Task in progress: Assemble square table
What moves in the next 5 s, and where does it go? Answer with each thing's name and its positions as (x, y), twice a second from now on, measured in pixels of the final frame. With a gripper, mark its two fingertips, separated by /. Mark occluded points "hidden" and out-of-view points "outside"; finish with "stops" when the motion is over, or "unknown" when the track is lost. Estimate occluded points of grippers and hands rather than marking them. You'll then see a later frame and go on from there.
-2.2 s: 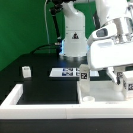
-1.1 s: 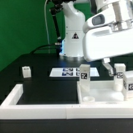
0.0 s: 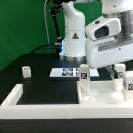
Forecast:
gripper: (118, 78)/outside (121, 82)/outside (124, 81)/outside (123, 78)/(131, 80) (128, 77)/(132, 80) (124, 75)/outside (123, 76)/outside (129, 77)/outside (130, 77)/outside outside (132, 76)/outside

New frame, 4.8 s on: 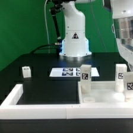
gripper: outside (128, 77)/outside (123, 80)/outside (127, 81)/outside (131, 81)/outside (132, 82)/outside (131, 81)/outside (126, 82)/outside (124, 82)/outside (129, 82)/outside (132, 82)/outside

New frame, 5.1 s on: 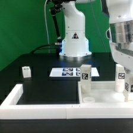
gripper: outside outside (127, 82)/outside (123, 84)/outside (128, 84)/outside (130, 84)/outside (132, 84)/outside (128, 81)/outside (124, 82)/outside (129, 83)/outside outside

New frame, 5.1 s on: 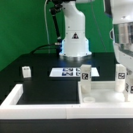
gripper: outside outside outside (127, 82)/outside (125, 81)/outside (127, 81)/outside (129, 81)/(129, 85) (129, 81)/(127, 84) (119, 73)/(119, 79) (110, 68)/(110, 73) (104, 66)/(105, 70)

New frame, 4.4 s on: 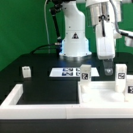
gripper: (110, 68)/(110, 73) (109, 68)/(109, 73) (88, 60)/(96, 61) (75, 60)/(91, 60) (59, 58)/(78, 57) (45, 63)/(66, 62) (34, 69)/(54, 68) (17, 68)/(36, 68) (22, 70)/(40, 69) (17, 68)/(35, 66) (17, 67)/(34, 64)

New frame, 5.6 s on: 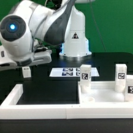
white table leg: (27, 72) (27, 72) (27, 72) (29, 65) (32, 58) (37, 57) (44, 55) (58, 50) (57, 52) (80, 55) (85, 59)
gripper: (18, 69)/(34, 66) (18, 73)/(33, 70) (22, 72)/(29, 71) (22, 71)/(29, 70) (27, 57)/(35, 55) (37, 54)/(45, 52) (38, 51)/(47, 49) (56, 41)/(66, 41) (47, 43)/(57, 43) (84, 49)/(95, 48) (83, 49)/(94, 48)

